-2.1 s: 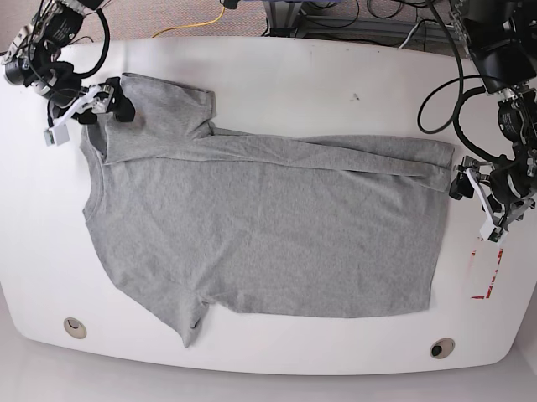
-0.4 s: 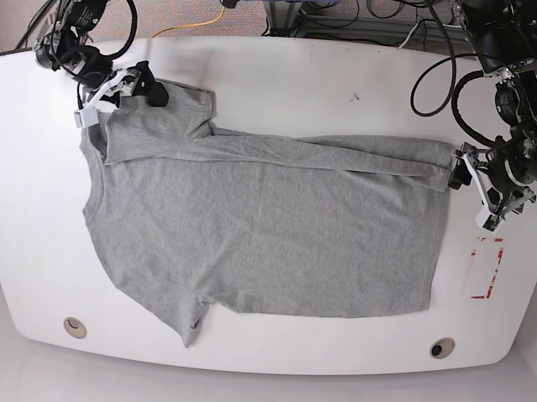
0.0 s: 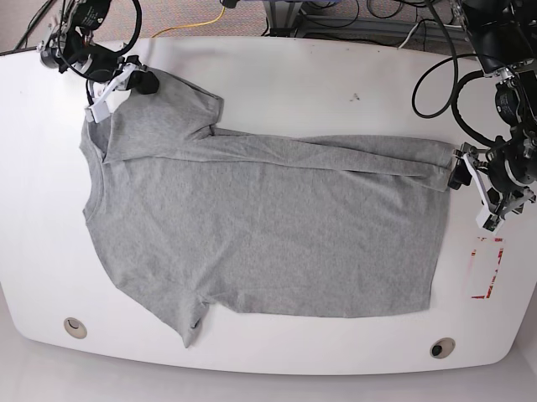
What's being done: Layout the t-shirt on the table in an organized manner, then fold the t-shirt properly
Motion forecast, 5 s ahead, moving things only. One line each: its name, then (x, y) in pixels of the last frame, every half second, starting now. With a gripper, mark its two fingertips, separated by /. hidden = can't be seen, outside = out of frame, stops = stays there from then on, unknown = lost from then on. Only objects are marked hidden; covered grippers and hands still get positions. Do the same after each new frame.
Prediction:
robot's left gripper: (479, 206)/(450, 190) (478, 206)/(450, 190) (479, 205)/(450, 190) (479, 205)/(450, 190) (479, 207)/(450, 192) (480, 211)/(451, 195) (478, 205)/(449, 189) (478, 203)/(449, 186) (478, 203)/(449, 186) (478, 203)/(449, 186) (473, 193)/(445, 180)
robot's right gripper: (153, 94)/(153, 94) (163, 141)/(163, 142) (154, 211)/(154, 211) (146, 221)/(119, 220) (105, 155)/(73, 155) (93, 137)/(59, 136) (95, 135)/(63, 128) (109, 137)/(79, 130) (114, 138)/(84, 131) (127, 141)/(97, 136) (117, 132)/(116, 132)

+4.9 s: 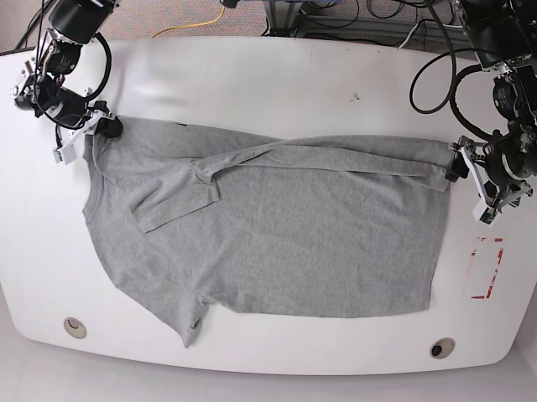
gray t-shirt: (260, 223) (260, 223) (260, 223) (260, 223) (260, 223) (260, 222) (258, 218) (255, 200) (257, 174) (258, 157) (265, 151)
robot's left gripper: (476, 198)/(448, 183) (464, 177)/(437, 168) (459, 171)/(434, 164) (451, 172)/(426, 163) (426, 165)/(416, 161) (422, 156)/(421, 156) (431, 156)/(430, 155) (431, 138)/(430, 137) (436, 108)/(435, 107) (445, 88)/(444, 88) (459, 81)/(452, 77)
robot's right gripper: (118, 134)/(112, 133) (117, 132)/(116, 132) (117, 132)/(116, 132) (117, 132)/(116, 132) (117, 132)/(116, 132) (117, 132)/(116, 132) (110, 128)/(109, 128) (98, 111)/(97, 110) (94, 88)/(93, 87) (91, 73)/(90, 73) (96, 71)/(88, 70)

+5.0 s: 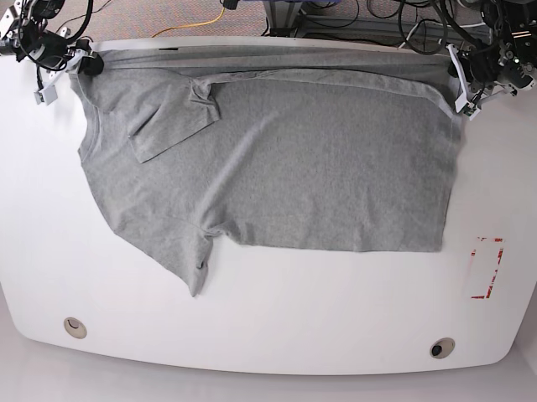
robot's left gripper: (459, 81)/(452, 77) (467, 82)/(453, 74) (479, 87)/(461, 75) (507, 130)/(478, 115) (523, 218)/(491, 205) (495, 266)/(465, 258) (456, 270)/(430, 266) (452, 263)/(428, 261) (454, 262)/(429, 260) (460, 261)/(435, 259) (458, 257)/(433, 255)
robot's right gripper: (96, 71)/(88, 70) (93, 66)/(64, 64) (92, 78)/(59, 79) (83, 110)/(48, 112) (89, 164)/(55, 166) (109, 229)/(76, 227) (119, 249)/(90, 241) (132, 239)/(105, 230) (148, 242)/(121, 233) (156, 244)/(132, 235) (146, 233)/(145, 233)

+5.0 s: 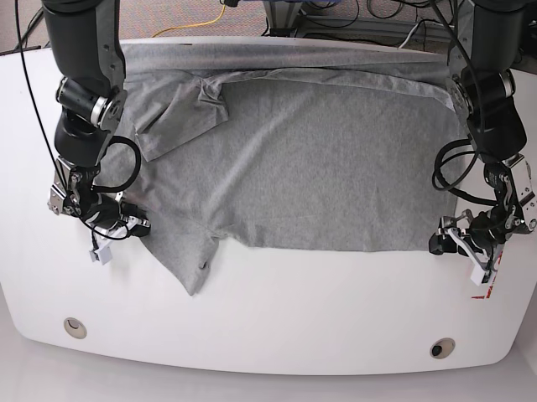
gray t-shirt: (270, 149) (270, 149) (270, 149) (270, 149) (270, 149) (270, 149) (270, 149) (272, 150) (275, 149) (277, 144) (280, 134)
robot's left gripper: (458, 257)/(433, 255) (450, 266)/(423, 270) (457, 261)/(429, 265) (459, 243)/(431, 245) (443, 244)/(415, 245) (433, 245)/(416, 245) (431, 246)/(429, 246) (440, 249)/(439, 250) (444, 247)/(443, 247) (457, 237)/(456, 237) (467, 218)/(466, 218)
robot's right gripper: (146, 233)/(145, 233) (150, 233)/(148, 233) (150, 233)/(149, 233) (150, 233)/(149, 233) (151, 234)/(150, 234) (152, 232)/(150, 231) (151, 231)/(150, 231) (142, 234)/(141, 233) (131, 241)/(130, 241) (122, 232)/(122, 232) (107, 213)/(107, 213)

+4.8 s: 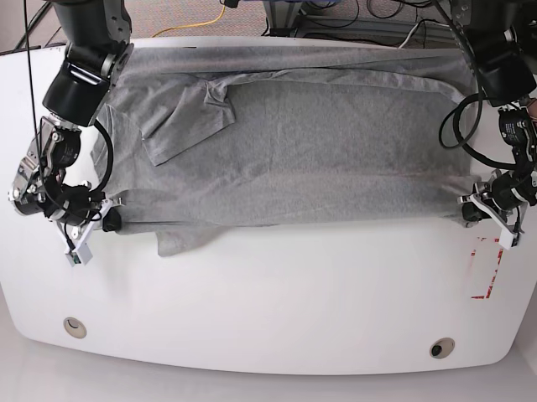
gray t-shirt: (280, 139) (279, 126) (280, 116) (284, 111) (284, 111) (284, 111) (284, 111) (285, 110) (286, 109) stops
robot's left gripper: (469, 222)/(468, 222) (465, 202)/(464, 202) (470, 182)/(469, 181) (486, 174)/(464, 169) (497, 179)/(473, 173) (504, 196)/(479, 188) (505, 196)/(479, 188) (505, 196)/(480, 188) (504, 195)/(479, 187) (503, 194)/(478, 187) (493, 193)/(468, 184)
robot's right gripper: (117, 226)/(116, 226) (97, 195)/(96, 195) (98, 156)/(97, 157) (110, 153)/(66, 159) (156, 190)/(116, 194) (192, 200)/(159, 200) (220, 196)/(187, 200) (221, 191)/(203, 193) (215, 190)/(213, 190) (240, 161)/(239, 162) (245, 101)/(243, 103)

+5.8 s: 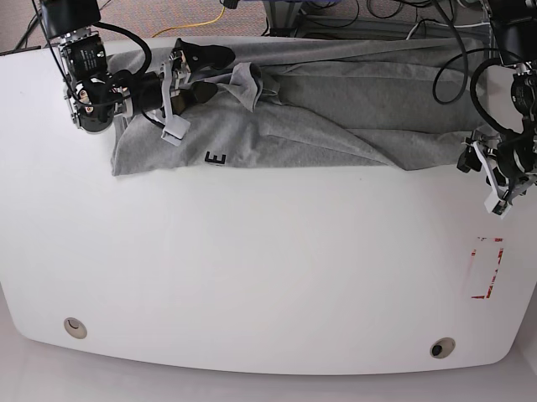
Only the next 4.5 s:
robot's left gripper: (484, 186)/(459, 173) (477, 187)/(453, 168) (477, 187)/(453, 169) (477, 187)/(453, 169) (477, 187)/(453, 169) (477, 187)/(453, 169) (477, 187)/(453, 169) (479, 196)/(455, 179) (477, 197)/(451, 180) (473, 197)/(448, 180)
robot's right gripper: (231, 62)/(216, 91) (224, 82)/(207, 116) (251, 97)/(232, 127) (261, 83)/(244, 111) (247, 76)/(232, 101) (218, 55)/(203, 86) (238, 108)/(216, 142) (257, 114)/(227, 155) (257, 104)/(225, 143) (270, 90)/(240, 132)

